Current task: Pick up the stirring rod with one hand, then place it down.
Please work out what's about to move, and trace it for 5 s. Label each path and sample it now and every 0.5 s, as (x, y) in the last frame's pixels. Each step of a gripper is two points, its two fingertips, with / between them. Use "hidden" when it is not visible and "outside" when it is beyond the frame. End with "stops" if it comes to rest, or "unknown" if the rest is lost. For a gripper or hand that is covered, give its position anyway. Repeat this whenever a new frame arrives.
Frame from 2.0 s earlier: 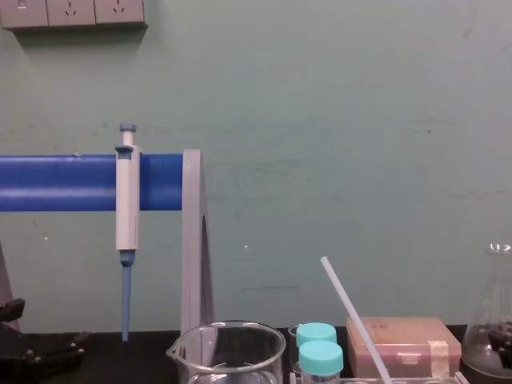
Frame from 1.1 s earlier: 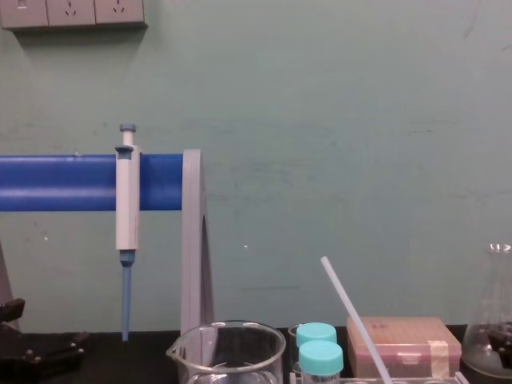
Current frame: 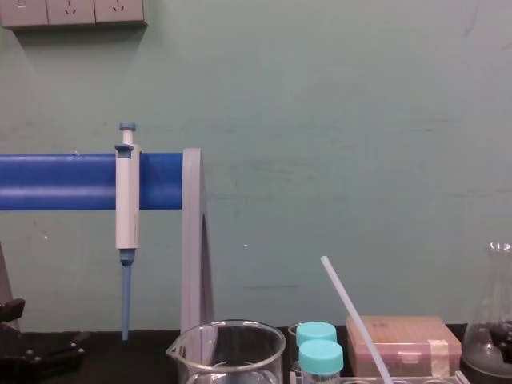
translucent white stirring rod: (372, 350) (372, 350) (372, 350) (372, 350) (372, 350) (372, 350) (373, 350) (378, 350) (382, 327) (386, 304) (398, 265)
right black gripper: (502, 350)/(510, 334) (416, 252)/(468, 241) (328, 254)/(372, 242) (307, 296)/(351, 282) (308, 303)/(352, 289) (310, 301)/(347, 289) (322, 298)/(340, 292) (330, 296)/(337, 294) (340, 270)/(347, 266) (350, 243)/(358, 238) (366, 202)/(375, 197)

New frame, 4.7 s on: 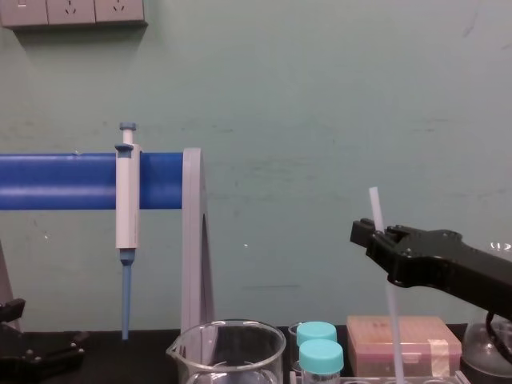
translucent white stirring rod: (388, 294) (404, 245) (421, 195) (425, 177) (422, 181) (422, 182) (422, 183) (421, 184) (419, 185) (420, 186) (419, 192)
right black gripper: (354, 233)/(362, 227) (374, 182)/(383, 177) (394, 131)/(403, 127) (400, 113)/(409, 109) (397, 116)/(406, 112) (396, 117)/(406, 113) (396, 117)/(405, 113) (394, 118)/(404, 114) (393, 120)/(402, 116) (393, 121)/(402, 117) (391, 127)/(400, 123)

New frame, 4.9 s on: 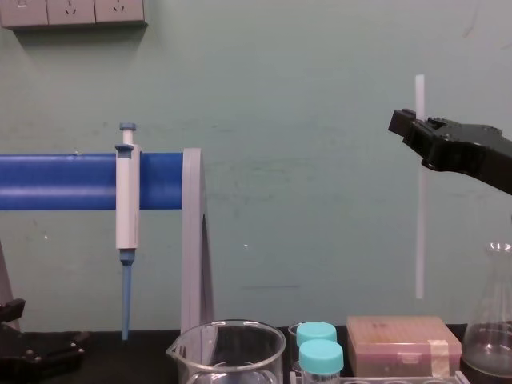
translucent white stirring rod: (420, 186) (413, 215) (407, 243) (400, 265) (393, 282) (391, 312) (390, 328) (389, 340) (388, 342) stops
right black gripper: (393, 122)/(402, 118) (383, 147)/(392, 143) (374, 173)/(382, 169) (367, 194)/(375, 190) (361, 212)/(369, 208) (357, 243)/(365, 239) (356, 260)/(364, 256) (355, 272)/(363, 268) (354, 275)/(365, 269) (347, 275)/(367, 267) (338, 278)/(377, 266)

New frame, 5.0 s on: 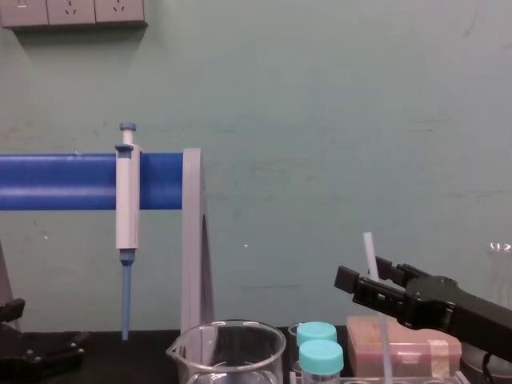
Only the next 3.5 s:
translucent white stirring rod: (384, 342) (398, 345) (412, 348) (424, 351) (426, 353) (429, 355) stops
right black gripper: (338, 278)/(377, 266) (353, 280)/(393, 269) (368, 282)/(409, 272) (390, 286)/(429, 277) (439, 297)/(463, 290) (488, 307)/(498, 303) (494, 320)/(510, 317) (486, 325)/(510, 322)

